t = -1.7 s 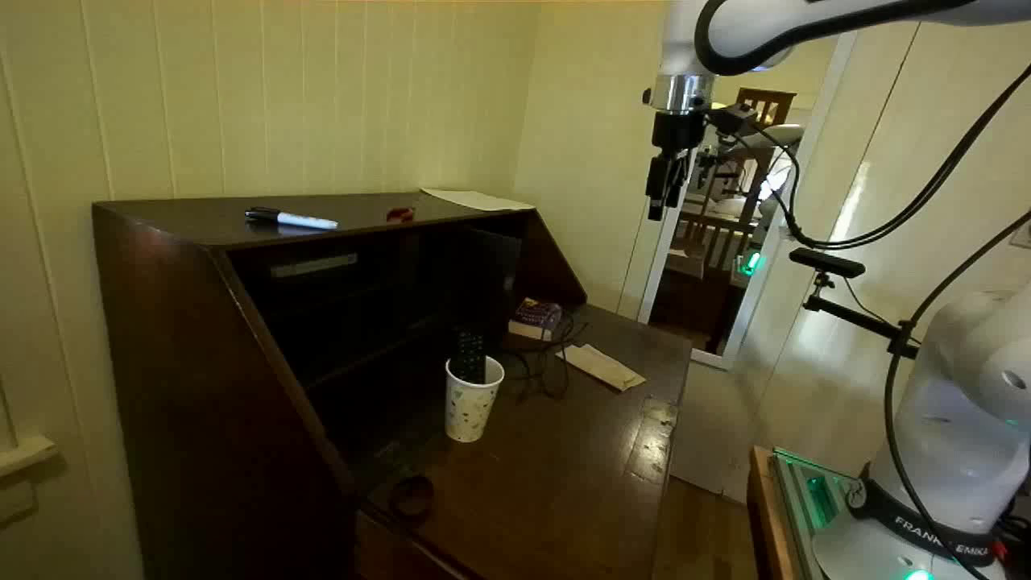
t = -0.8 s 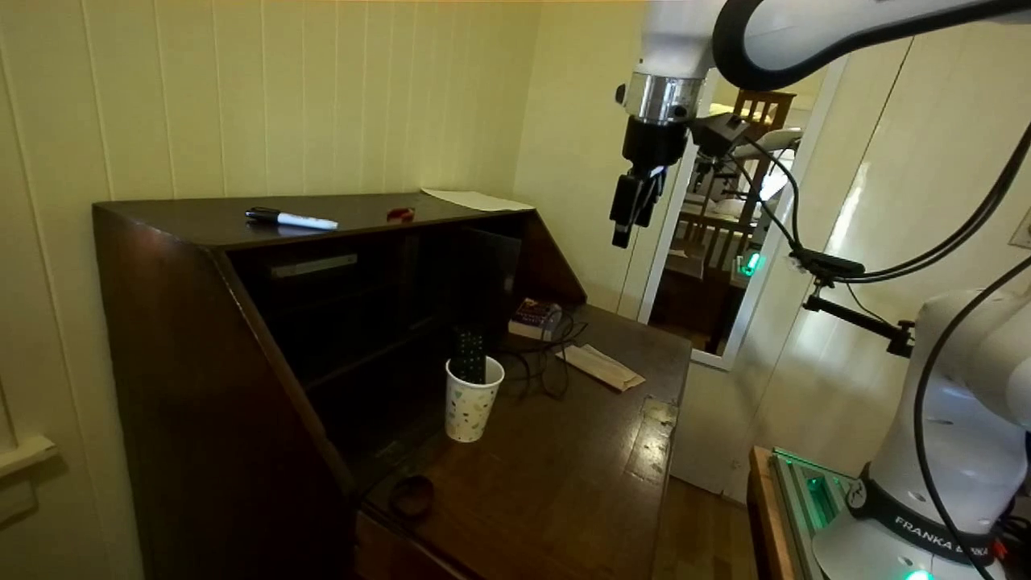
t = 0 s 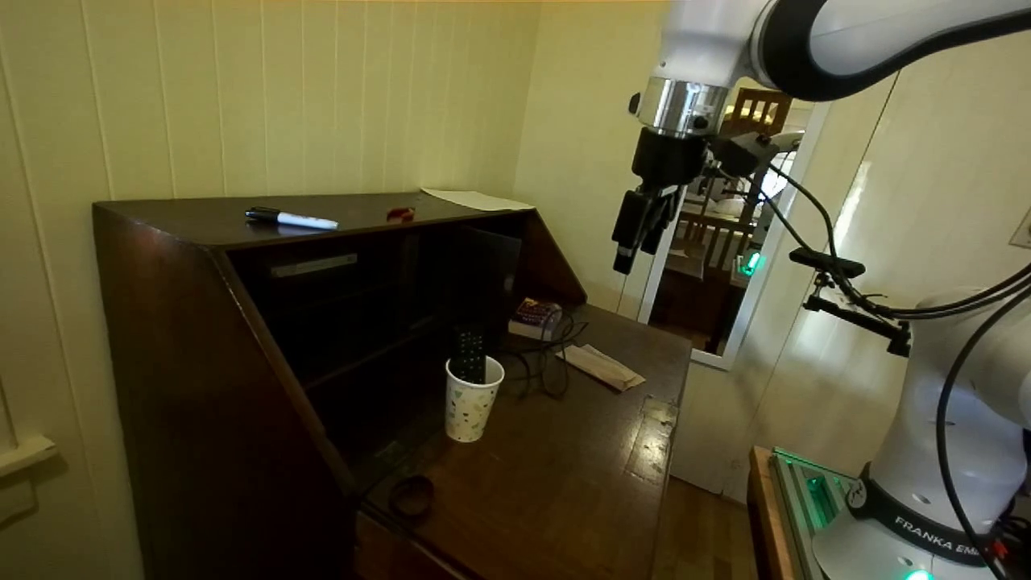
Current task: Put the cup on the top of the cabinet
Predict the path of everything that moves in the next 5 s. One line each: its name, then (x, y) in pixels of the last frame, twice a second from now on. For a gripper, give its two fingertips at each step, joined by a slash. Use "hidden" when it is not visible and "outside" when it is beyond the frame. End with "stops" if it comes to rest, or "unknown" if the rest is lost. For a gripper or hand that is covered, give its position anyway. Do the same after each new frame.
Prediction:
gripper: (646, 251)/(620, 269) (623, 317)/(602, 347) (598, 330)/(577, 367) (599, 379)/(574, 411) (561, 360)/(535, 389) (548, 345)/(522, 368) (560, 367)/(534, 395) (564, 377)/(538, 407) (556, 360)/(529, 389) (555, 363)/(527, 396) (545, 391)/(518, 425)

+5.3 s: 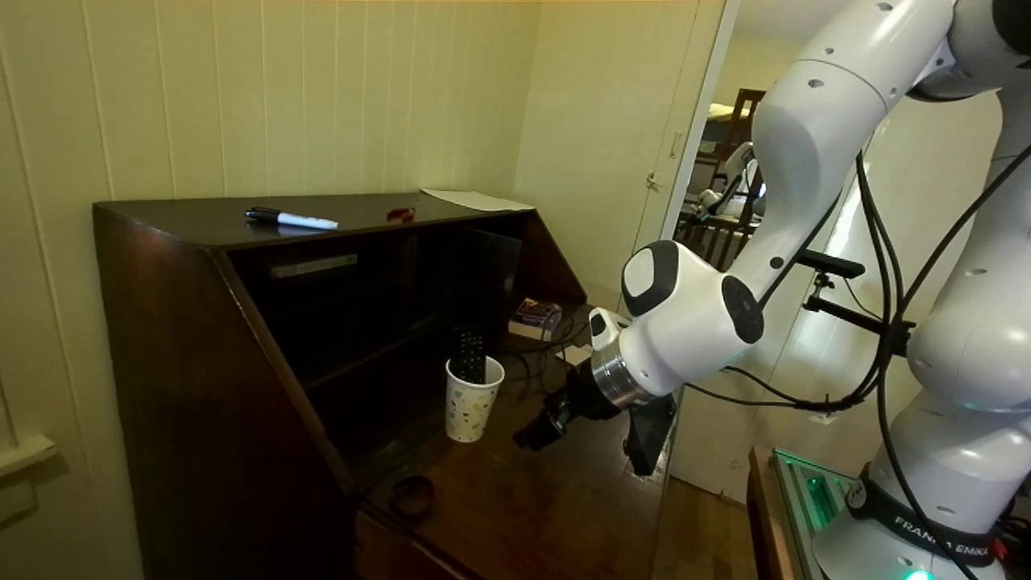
white patterned paper cup: (472, 400) (472, 400) (472, 400) (472, 400) (472, 400) (468, 399) (460, 397) (452, 396) (458, 357) (478, 288) (487, 262)
black remote control: (469, 377) (469, 377) (469, 377) (469, 377) (469, 377) (465, 376) (458, 375) (450, 373) (458, 334) (479, 264) (489, 238)
gripper: (545, 408)/(518, 441) (542, 393)/(512, 424) (519, 394)/(491, 427) (526, 397)/(499, 430) (512, 398)/(487, 431) (492, 404)/(467, 436) (465, 412)/(438, 446) (456, 414)/(435, 441) (459, 400)/(441, 422) (475, 321)/(457, 335) (493, 285)/(477, 293)

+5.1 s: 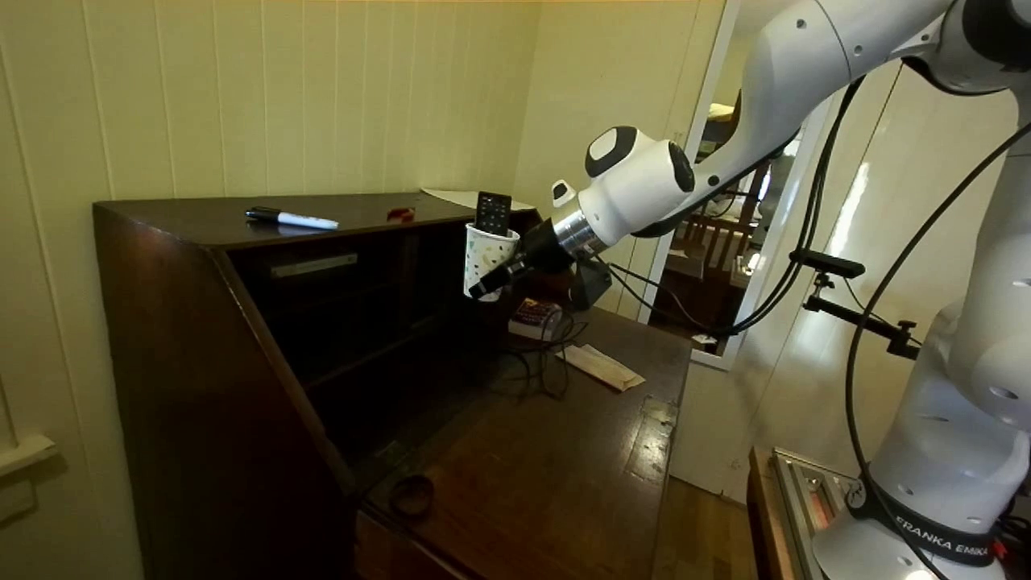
white patterned paper cup: (488, 261) (465, 202) (438, 176) (425, 194) (422, 194) (411, 175) (403, 172) (393, 176) (379, 165) (368, 168) (359, 179)
black remote control: (490, 237) (472, 180) (446, 155) (433, 174) (429, 175) (419, 155) (411, 152) (400, 155) (384, 143) (372, 146) (362, 160)
gripper: (490, 287)/(474, 296) (468, 231)/(448, 236) (439, 202)/(418, 204) (425, 215)/(404, 216) (426, 221)/(406, 224) (412, 191)/(391, 192) (411, 195)/(390, 197) (401, 205)/(379, 208) (391, 186)/(370, 190) (380, 194)/(358, 198) (375, 204)/(353, 209)

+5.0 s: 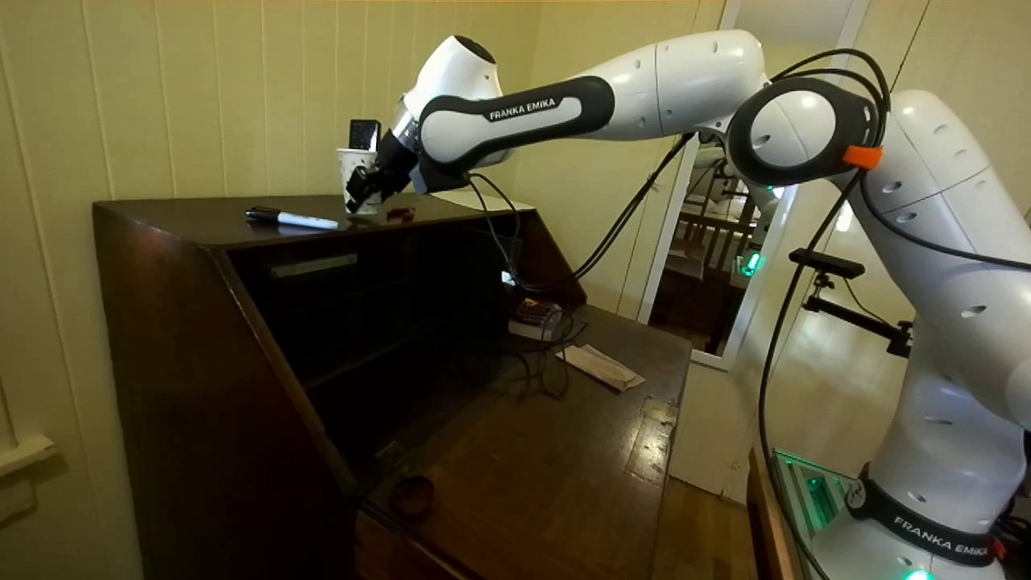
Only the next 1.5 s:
black remote control: (362, 160) (359, 163) (370, 183) (377, 198)

